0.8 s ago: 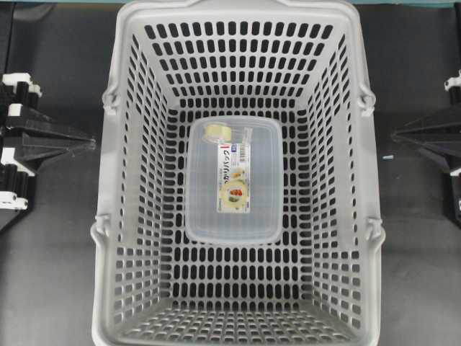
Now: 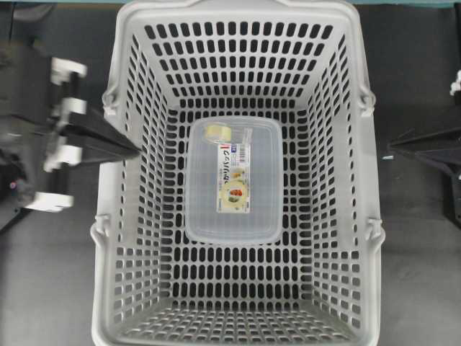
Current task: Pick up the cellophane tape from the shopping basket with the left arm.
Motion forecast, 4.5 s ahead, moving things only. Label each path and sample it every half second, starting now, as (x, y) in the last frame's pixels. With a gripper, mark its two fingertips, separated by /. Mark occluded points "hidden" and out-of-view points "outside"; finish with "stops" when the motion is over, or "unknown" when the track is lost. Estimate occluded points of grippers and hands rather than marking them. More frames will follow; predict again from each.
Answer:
yellowish cellophane tape roll: (234, 194) (234, 194) (234, 194) (234, 194) (234, 194) (235, 194) (240, 184) (240, 167) (237, 157) (236, 154)
robot's left gripper: (143, 150)/(142, 155) (189, 163)/(188, 169) (219, 148)/(215, 202) (240, 166)/(235, 217) (235, 169)/(230, 218) (234, 173)/(231, 214) (246, 171)/(242, 203) (236, 146)/(233, 183) (237, 135)/(235, 172) unknown
robot's right gripper: (405, 156)/(404, 146) (413, 193)/(404, 126) (417, 194)/(406, 129) stops

